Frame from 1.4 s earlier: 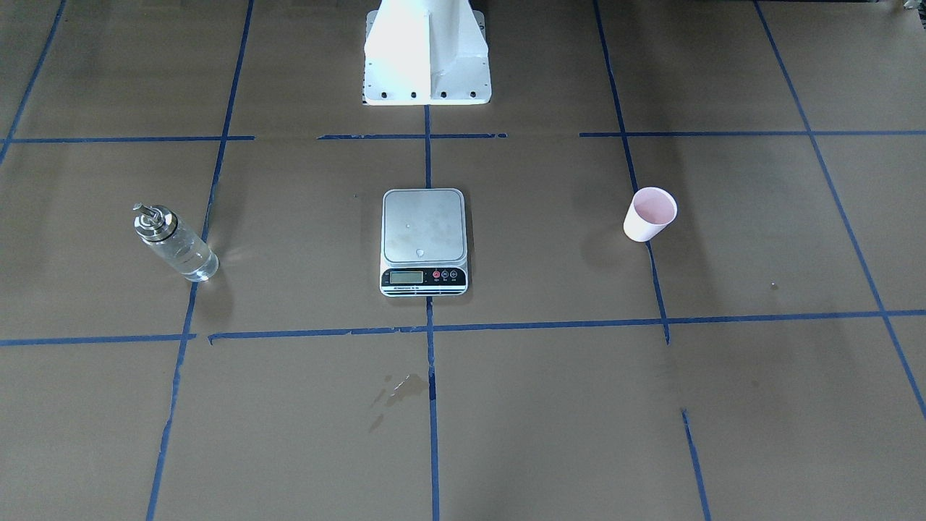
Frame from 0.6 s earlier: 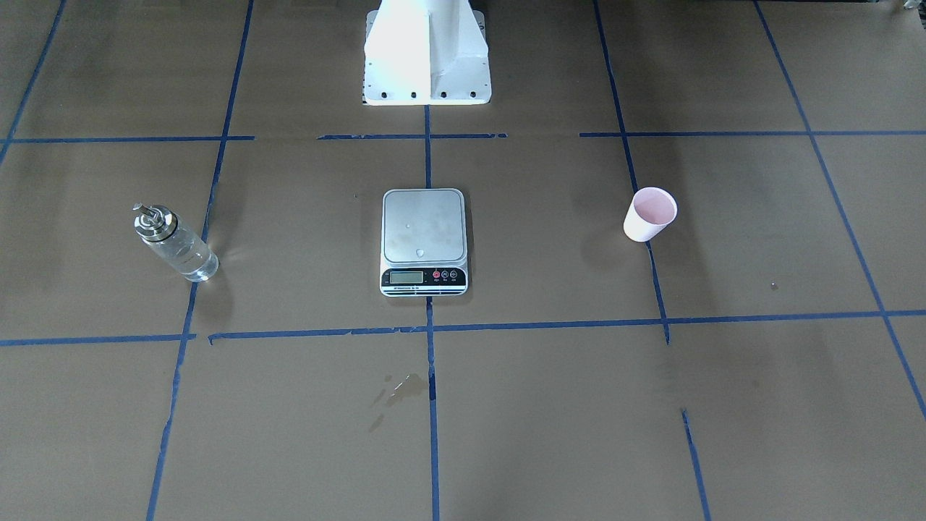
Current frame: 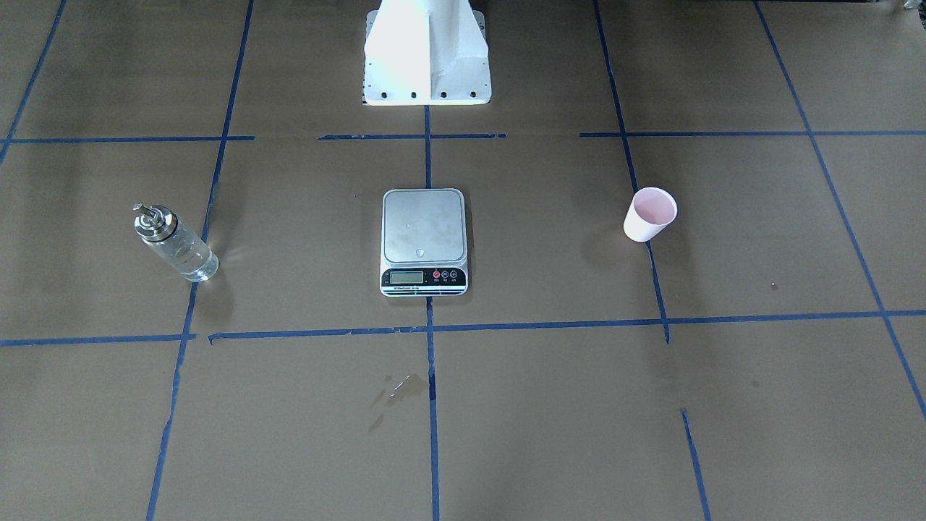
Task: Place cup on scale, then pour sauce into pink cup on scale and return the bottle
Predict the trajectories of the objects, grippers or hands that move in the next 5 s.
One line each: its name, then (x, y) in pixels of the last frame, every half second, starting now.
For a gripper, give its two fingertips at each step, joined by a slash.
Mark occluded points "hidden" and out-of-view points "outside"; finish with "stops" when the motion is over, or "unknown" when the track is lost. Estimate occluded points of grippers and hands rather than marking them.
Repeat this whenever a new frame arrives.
pink cup: (650, 214) (650, 214) (650, 214) (650, 214) (649, 213) (648, 212) (647, 211) (584, 211) (508, 211) (433, 211) (427, 209)
robot's left gripper: outside/(920, 203) outside/(917, 209) (847, 240)/(792, 208) (753, 208)/(705, 190) (694, 200)/(659, 193) (682, 203)/(653, 198) (665, 203)/(661, 202) (655, 202)/(654, 202) (554, 211)/(553, 211) (454, 201)/(452, 201) (438, 195)/(437, 195)

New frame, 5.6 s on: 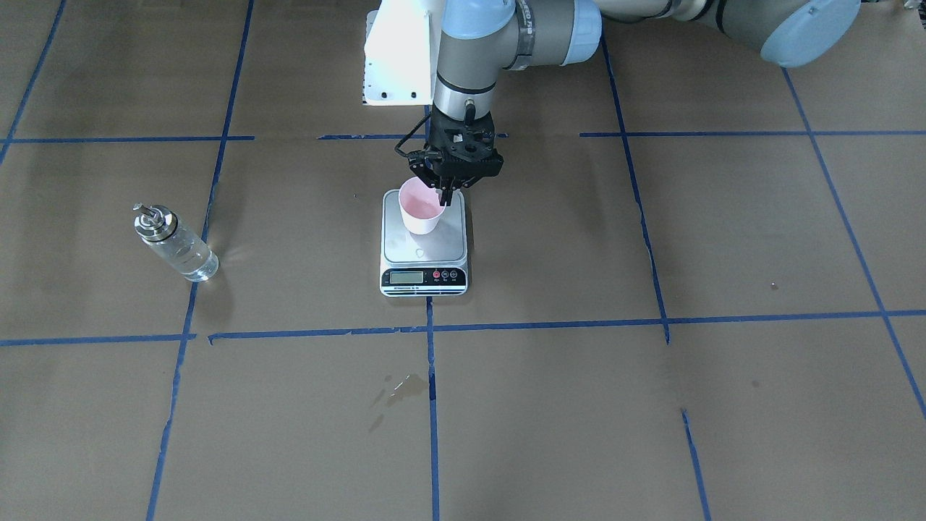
robot's left gripper: (441, 196)/(439, 196) (447, 198)/(437, 198) (475, 190)/(441, 189) (606, 200)/(543, 196) (759, 217)/(690, 214) outside/(871, 214) outside outside stops
robot's right gripper: outside outside outside outside (60, 137)/(2, 150) (167, 128)/(112, 132) (228, 142)/(175, 145) (227, 178)/(176, 182) (213, 213)/(163, 218) (215, 219)/(163, 224) (217, 222)/(163, 228)

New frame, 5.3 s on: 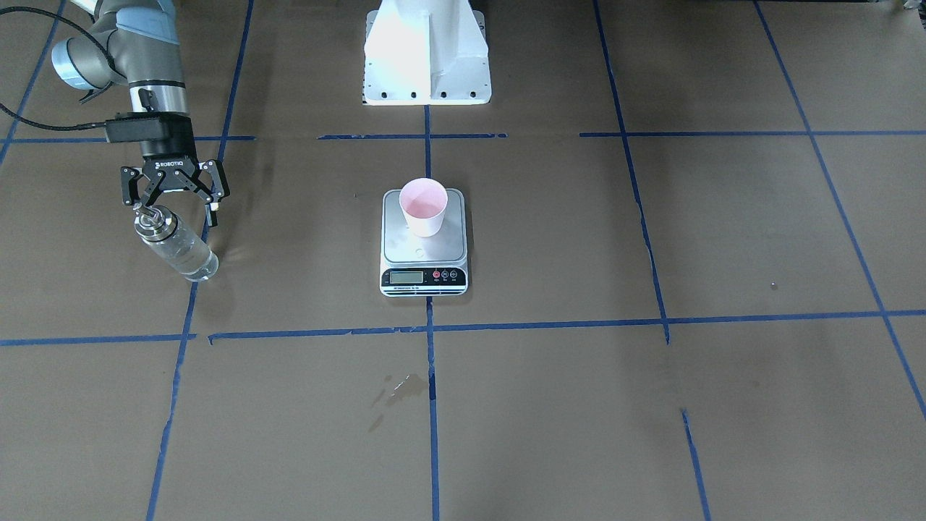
clear glass bottle with metal spout: (178, 245) (178, 245) (178, 245) (180, 240) (184, 229) (183, 225) (175, 227) (214, 224) (263, 220) (312, 217) (321, 214)
robot's right gripper: (210, 228)/(155, 233) (208, 234)/(152, 239) (211, 247)/(155, 251) (198, 254)/(154, 257) (205, 247)/(164, 251) (212, 229)/(167, 236) (204, 236)/(157, 243) (227, 247)/(181, 251) (296, 242)/(260, 240) (340, 223)/(318, 217) (334, 228)/(325, 218)

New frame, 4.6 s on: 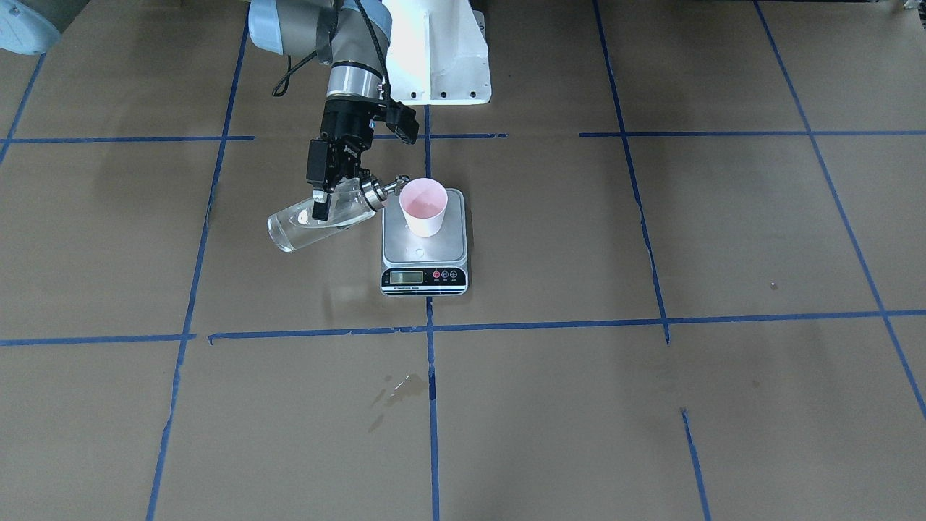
clear glass bottle with metal spout: (326, 216) (319, 213) (313, 210) (310, 210) (310, 210) (313, 208) (317, 206) (317, 201) (305, 188) (285, 184) (244, 201)
robot's right gripper: (341, 225)/(322, 219) (330, 228)/(324, 217) (316, 227)/(318, 212) (314, 227)/(317, 211) (313, 227)/(316, 211) (313, 227)/(316, 211) (320, 226)/(313, 210) (340, 211)/(311, 200) (354, 185)/(313, 188) (299, 192)/(259, 199) (250, 212)/(211, 216)

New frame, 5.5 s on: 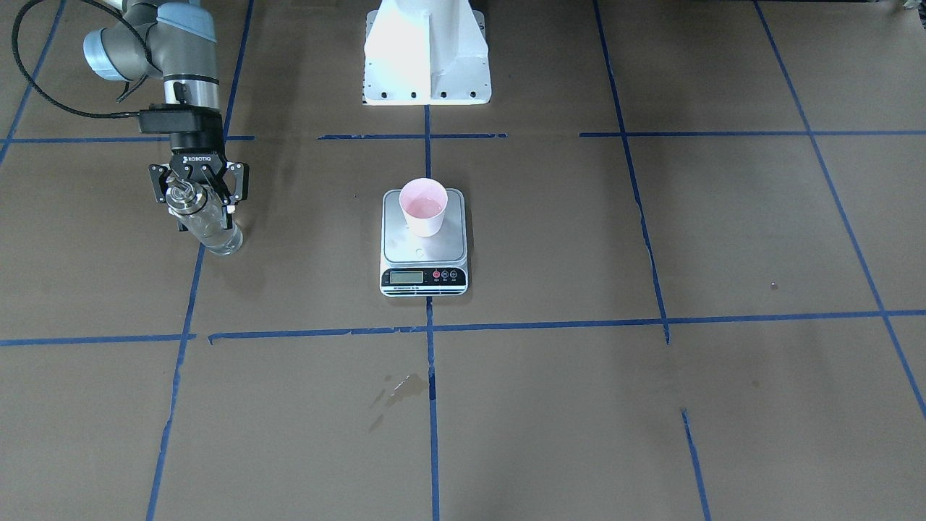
robot's right gripper: (229, 227)/(190, 229) (221, 229)/(182, 230) (221, 230)/(182, 231) (220, 231)/(181, 232) (227, 226)/(173, 228) (227, 226)/(171, 227) (223, 223)/(167, 224) (233, 212)/(178, 215) (219, 186)/(166, 192) (192, 178)/(139, 185) (147, 196)/(91, 204)

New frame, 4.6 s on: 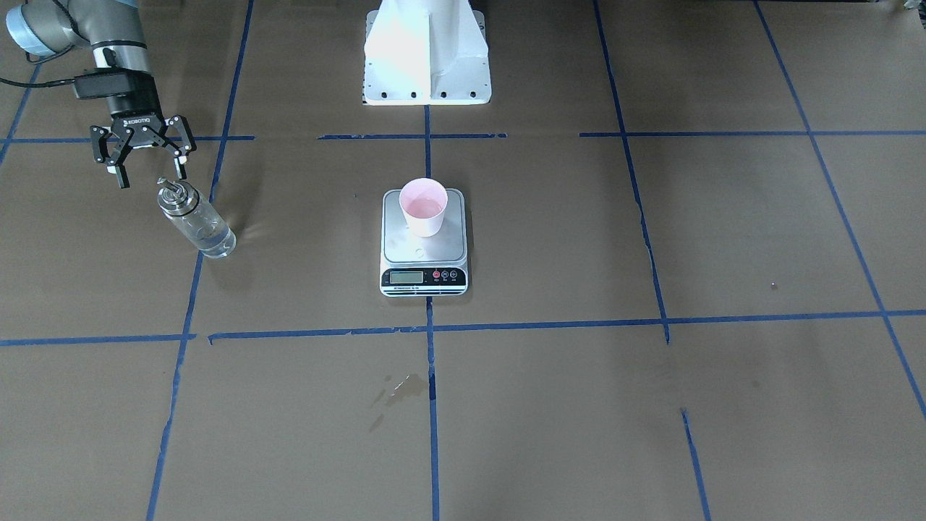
robot's right gripper: (184, 179)/(131, 187) (130, 203)/(73, 211) (25, 210)/outside outside outside outside outside outside outside outside outside

